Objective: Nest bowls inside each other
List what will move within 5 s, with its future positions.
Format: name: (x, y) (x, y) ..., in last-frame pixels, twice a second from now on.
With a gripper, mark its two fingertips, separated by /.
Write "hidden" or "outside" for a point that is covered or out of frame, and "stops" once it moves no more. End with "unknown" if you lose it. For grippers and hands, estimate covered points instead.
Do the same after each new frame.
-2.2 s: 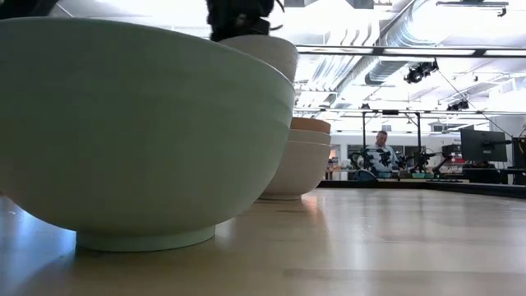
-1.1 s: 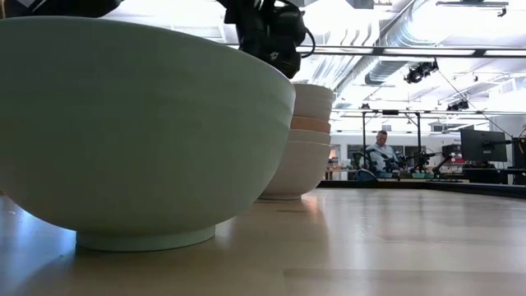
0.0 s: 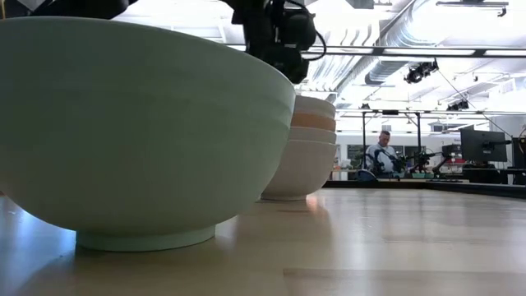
green bowl: (136, 132) (136, 132) (136, 132) (136, 132) (136, 132) (136, 132) (133, 128) (130, 123) (162, 88) (226, 48) (257, 61)
robot's left gripper: (273, 113)/(276, 111) (258, 71)/(259, 63) (253, 7)/outside (222, 33)/(214, 19) (223, 56)/(220, 40) (207, 90)/(202, 79) (198, 114)/(195, 107) (202, 112)/(202, 112) (202, 87)/(202, 87) (228, 45)/(228, 45) (245, 55)/(245, 55)

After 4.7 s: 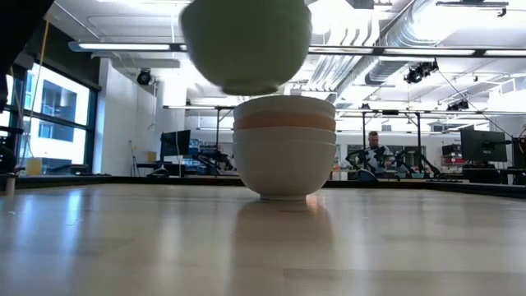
green bowl: (247, 43) (265, 72) (276, 88) (288, 104) stops
robot's left gripper: (241, 42)/(241, 42) (249, 61)/(249, 61) (267, 71)/(267, 71) (268, 94)/(268, 94) (267, 95)/(267, 95) (267, 103)/(267, 102) (277, 92)/(281, 89) (302, 23)/(304, 15) outside outside outside

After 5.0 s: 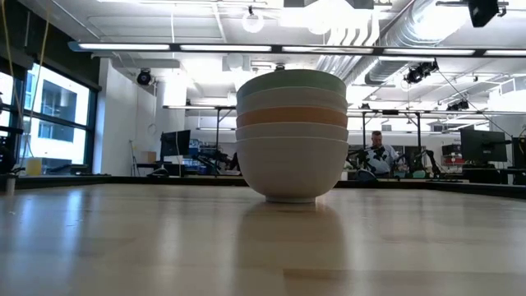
robot's left gripper: outside outside (177, 31)/(176, 27) (162, 50)/(161, 48) (157, 64)/(156, 62) (152, 56)/(147, 53) (144, 39)/(136, 36) (137, 27)/(128, 22) (143, 59)/(135, 56) (150, 55)/(145, 51) (147, 61)/(141, 56)
robot's right gripper: outside outside outside/(444, 2) outside/(444, 1) outside/(444, 2) outside/(444, 3) outside stops

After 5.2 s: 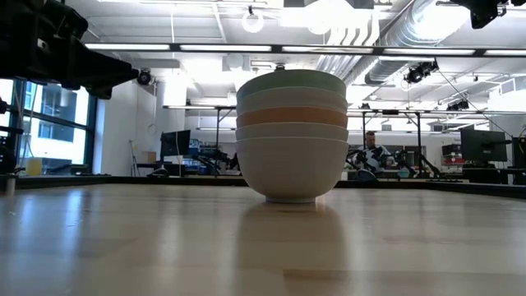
robot's right gripper: outside outside outside/(430, 18) (441, 2)/(418, 22) (435, 4)/(414, 25) (435, 31)/(414, 54) (443, 51)/(420, 71) (447, 51)/(421, 69) (439, 59)/(417, 69) stops

